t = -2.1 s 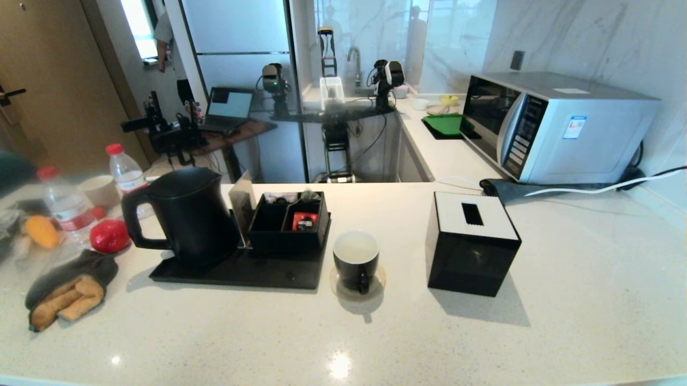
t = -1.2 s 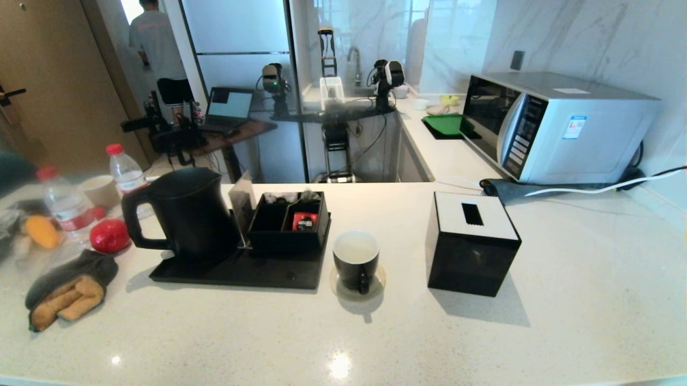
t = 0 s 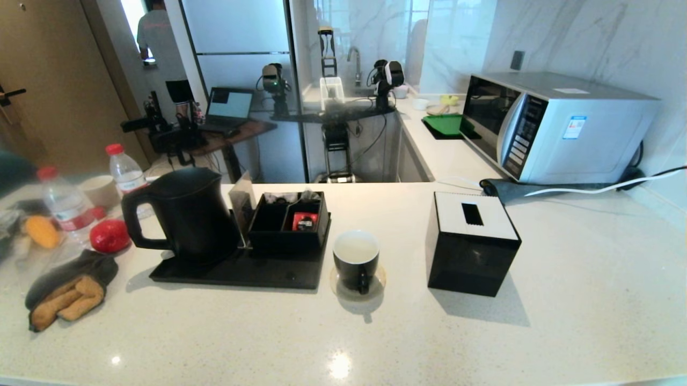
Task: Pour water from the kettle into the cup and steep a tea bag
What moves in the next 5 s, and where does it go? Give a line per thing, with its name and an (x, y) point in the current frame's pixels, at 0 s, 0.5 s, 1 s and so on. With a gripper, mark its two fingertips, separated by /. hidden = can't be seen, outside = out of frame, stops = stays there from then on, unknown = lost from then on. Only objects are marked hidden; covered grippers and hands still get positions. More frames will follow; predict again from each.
robot's left gripper: outside outside (27, 221)/(30, 221) (67, 221)/(84, 219) (66, 242)/(118, 233) (77, 248)/(134, 238) (89, 232)/(145, 223) (103, 225)/(158, 217) (107, 214)/(160, 207) (108, 211)/(161, 204) (110, 201)/(162, 195)

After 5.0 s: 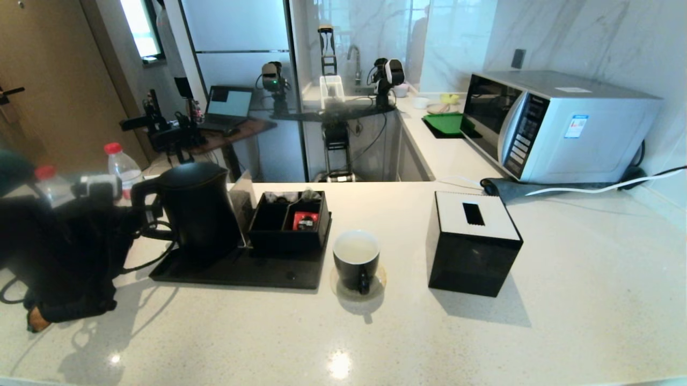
black electric kettle: (194, 211) (196, 210) (197, 209) (195, 208) (191, 208) (190, 208) (183, 207) (169, 205) (152, 207) (139, 214) (141, 229)
robot's left gripper: (110, 201)/(162, 195) (111, 195)/(163, 189) (112, 189)/(164, 183) (122, 188)/(157, 184) (133, 186)/(146, 185) (133, 186)/(146, 184) (123, 184)/(137, 182) (103, 183)/(118, 181) (81, 180)/(98, 177) (59, 187)/(79, 184) (57, 201)/(78, 198)

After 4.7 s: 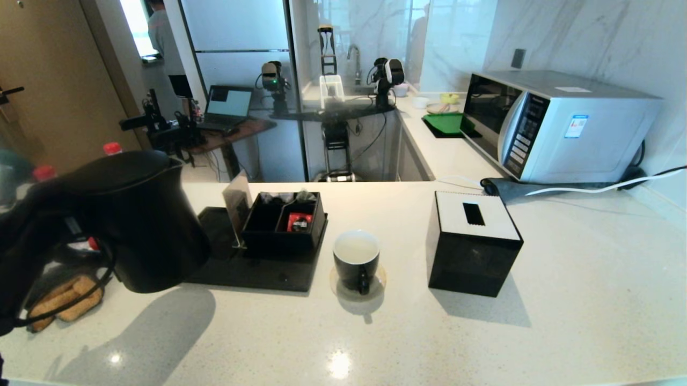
black electric kettle: (135, 220) (146, 237) (166, 240) (198, 244) (224, 244) (250, 243) (261, 246) (268, 241) (274, 239) stops
robot's left gripper: (50, 191)/(71, 188) (60, 199)/(82, 197) (85, 192)/(106, 191) (129, 193)/(149, 194) (166, 190)/(184, 192) (187, 181)/(205, 185) (203, 181)/(220, 185) (214, 183)/(229, 188) (223, 175)/(238, 181) (230, 174)/(244, 181) (231, 171)/(245, 179)

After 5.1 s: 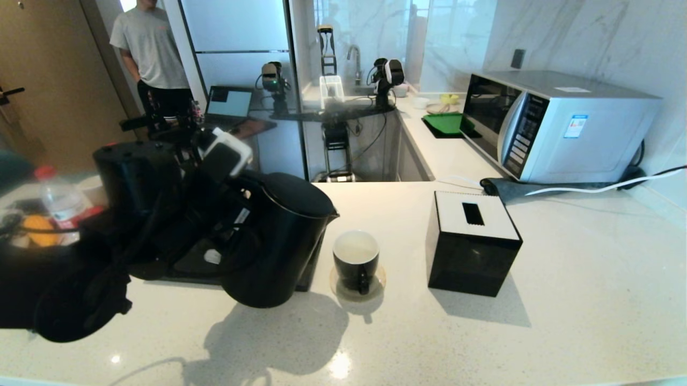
robot's left gripper: (231, 171)/(245, 178) (233, 172)/(246, 180) (239, 167)/(252, 176) (243, 166)/(255, 176) (249, 164)/(261, 174) (258, 166)/(269, 176) (261, 170)/(272, 180) (263, 172)/(273, 182) (264, 172)/(274, 182) (264, 164)/(274, 175) (265, 161)/(275, 172)

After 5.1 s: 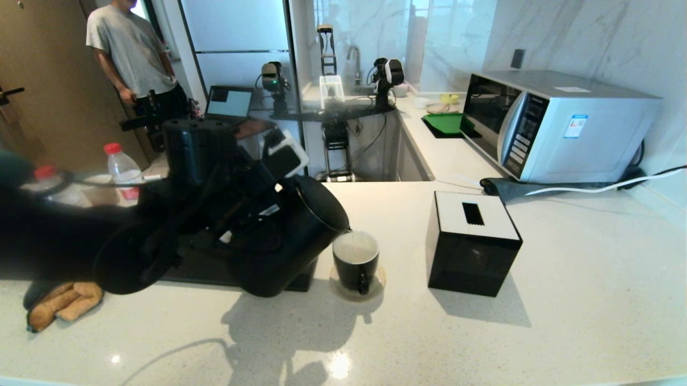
black electric kettle: (283, 232) (282, 231) (281, 229) (281, 230) (281, 231) (282, 231) (283, 233) (283, 237) (282, 238) (279, 224) (264, 216)
robot's left gripper: (266, 161)/(275, 172) (265, 159)/(274, 170) (264, 157)/(273, 169) (264, 157)/(273, 169) (264, 158)/(273, 170) (265, 159)/(273, 171) (266, 161)/(275, 172) (265, 166)/(274, 178) (260, 166)/(270, 177) (249, 159)/(260, 169) (220, 144)/(235, 152)

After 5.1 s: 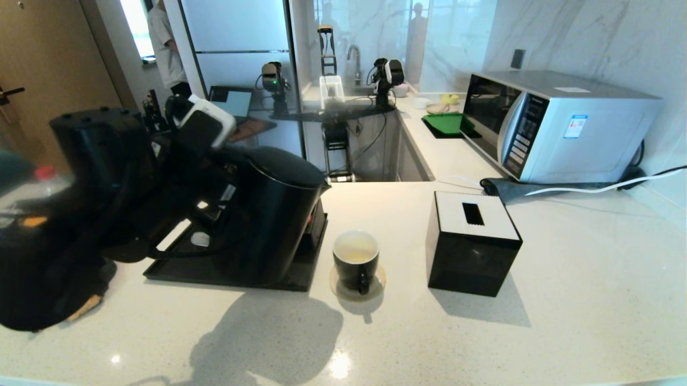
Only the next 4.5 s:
black electric kettle: (260, 214) (223, 214) (187, 213) (158, 205) (129, 196) (118, 196) (139, 198) (165, 204) (183, 210) (195, 208)
robot's left gripper: (211, 147)/(226, 155) (154, 156)/(173, 161) (103, 160)/(125, 162) (60, 153)/(84, 152) (33, 157)/(57, 156) (25, 161)/(48, 159) (58, 169)/(78, 167) (99, 185)/(115, 183) (118, 184)/(132, 182) (136, 186)/(149, 185)

